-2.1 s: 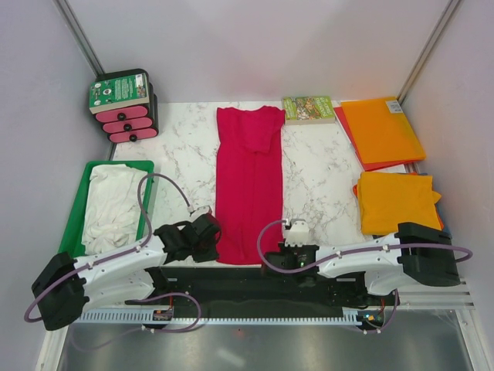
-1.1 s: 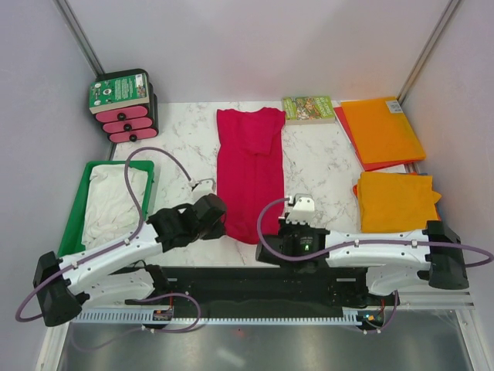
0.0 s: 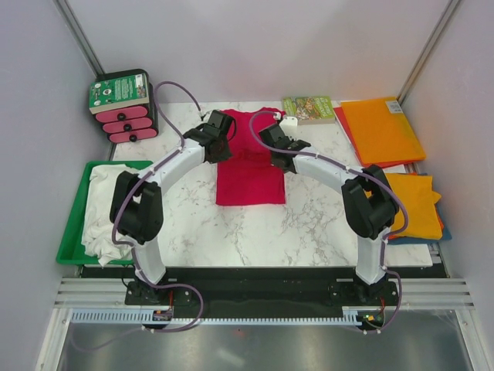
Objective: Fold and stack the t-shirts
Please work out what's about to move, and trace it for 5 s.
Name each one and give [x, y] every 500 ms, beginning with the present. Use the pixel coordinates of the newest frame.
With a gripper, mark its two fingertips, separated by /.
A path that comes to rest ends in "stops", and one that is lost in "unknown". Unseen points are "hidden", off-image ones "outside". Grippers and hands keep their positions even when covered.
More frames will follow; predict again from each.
red t-shirt: [250, 157] [251, 154] [251, 153] [251, 153] [251, 163] [252, 196] [252, 209] stops
robot's left gripper: [224, 158]/[224, 158] [226, 154]/[226, 154] [215, 150]/[230, 146] [230, 172]/[230, 172] [233, 196]/[233, 196] [226, 249]/[226, 249] [219, 241]/[220, 241] [215, 244]/[215, 244] [216, 244]/[216, 244] [215, 245]/[217, 245] [210, 251]/[217, 250]
robot's right gripper: [284, 158]/[284, 158] [282, 153]/[282, 153] [269, 146]/[292, 148] [268, 165]/[268, 165] [267, 190]/[267, 190] [264, 245]/[264, 245] [256, 226]/[256, 226] [267, 226]/[267, 226] [263, 202]/[263, 202] [273, 191]/[283, 191] [279, 218]/[299, 217]

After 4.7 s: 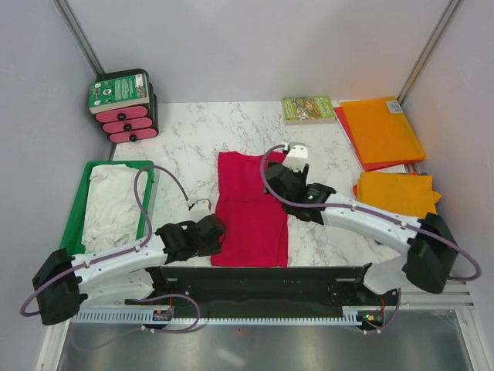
robot's left gripper: [212, 246]/[220, 245] [211, 253]/[217, 252] [213, 258]/[219, 257] [212, 261]/[218, 260] [213, 261]/[218, 260] [213, 259]/[216, 258] [216, 240]/[221, 238] [226, 245]/[230, 244] [225, 249]/[229, 249] stops
robot's right gripper: [270, 180]/[290, 181] [280, 223]/[300, 223] [279, 236]/[298, 236] [277, 247]/[297, 246] [277, 259]/[294, 259] [286, 253]/[298, 254] [286, 249]/[296, 249] [279, 250]/[288, 249] [284, 251]/[284, 251] [290, 252]/[290, 252] [280, 245]/[300, 246]

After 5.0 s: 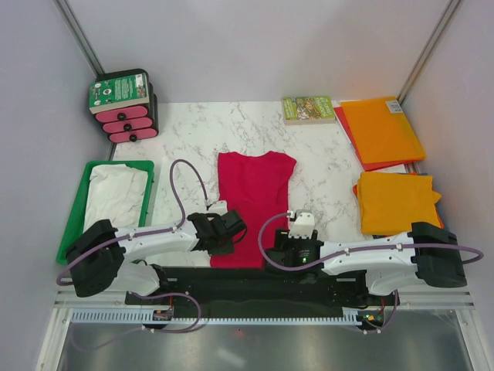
robot's left gripper: [223, 251]/[229, 250] [221, 251]/[228, 250] [222, 251]/[228, 251] [219, 249]/[227, 248] [205, 262]/[214, 261] [207, 264]/[214, 263] [215, 263]/[215, 263] stops
robot's right gripper: [280, 245]/[300, 246] [285, 261]/[286, 261] [301, 268]/[304, 269] [283, 265]/[292, 265] [283, 262]/[293, 262] [284, 262]/[296, 262] [285, 262]/[298, 262] [295, 262]/[306, 262] [288, 257]/[298, 258] [289, 257]/[299, 258] [285, 260]/[294, 260]

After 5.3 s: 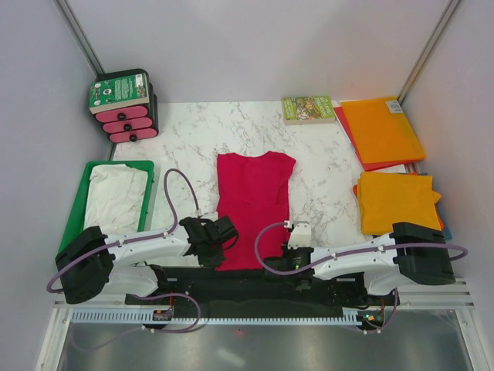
red t-shirt: [253, 211] [253, 211] [253, 211] [254, 211] [255, 210] [256, 200] [256, 189] [256, 179] [255, 174] stops
robot's left gripper: [217, 264]/[217, 264] [217, 264]/[217, 264] [217, 264]/[217, 264] [217, 264]/[217, 264] [217, 255]/[217, 255] [225, 227]/[225, 227] [222, 177]/[222, 177] [221, 151]/[221, 151] [221, 146]/[221, 146] [214, 138]/[232, 132] [226, 175]/[230, 174]
robot's right gripper: [290, 262]/[296, 263] [290, 261]/[297, 262] [288, 260]/[288, 260] [289, 263]/[289, 263] [291, 258]/[291, 258] [295, 225]/[295, 225] [304, 179]/[304, 179] [293, 148]/[293, 148] [291, 146]/[291, 146] [277, 139]/[297, 142] [277, 163]/[277, 163]

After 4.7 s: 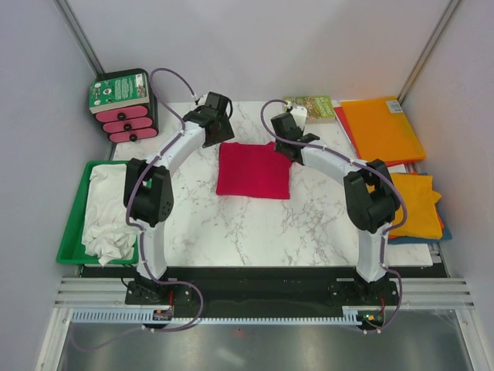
robot's left gripper: [213, 144]/[228, 138] [230, 181]/[236, 179] [231, 189]/[238, 187] [229, 193]/[237, 191] [228, 185]/[238, 183] [237, 216]/[247, 218] [235, 225]/[244, 227] [237, 230]/[247, 233] [240, 235]/[250, 238] [244, 219]/[255, 222] [219, 189]/[231, 189]
robot's right gripper: [282, 146]/[291, 147] [270, 163]/[270, 163] [272, 178]/[272, 178] [274, 180]/[276, 180] [312, 134]/[341, 140] [352, 182]/[379, 190] [335, 180]/[361, 178] [338, 188]/[363, 189] [337, 175]/[362, 177] stops

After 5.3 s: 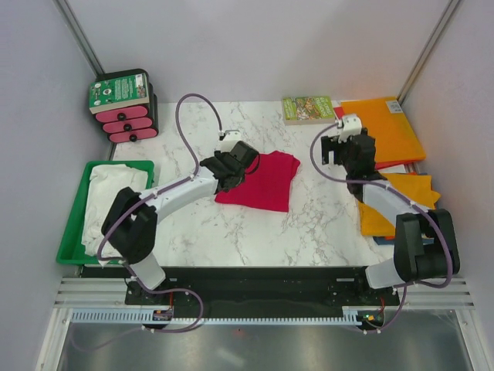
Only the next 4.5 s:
red t-shirt: [257, 179] [258, 180] [261, 181] [267, 182] [273, 184] [275, 185] [275, 186] [276, 189] [292, 182] [314, 164]
robot's left gripper: [224, 174]/[235, 174] [235, 176]/[238, 176] [246, 180]/[247, 180] [256, 182]/[257, 182] [256, 183]/[257, 183] [255, 184]/[256, 184] [255, 185]/[256, 184] [255, 185]/[257, 185] [249, 187]/[260, 185] [238, 194]/[248, 193]
robot's right gripper: [325, 148]/[349, 143] [335, 158]/[348, 156] [306, 173]/[327, 168] [295, 190]/[314, 187] [290, 182]/[308, 181] [288, 181]/[306, 180] [299, 185]/[304, 186] [303, 189]/[303, 189] [316, 178]/[316, 178] [328, 153]/[328, 153]

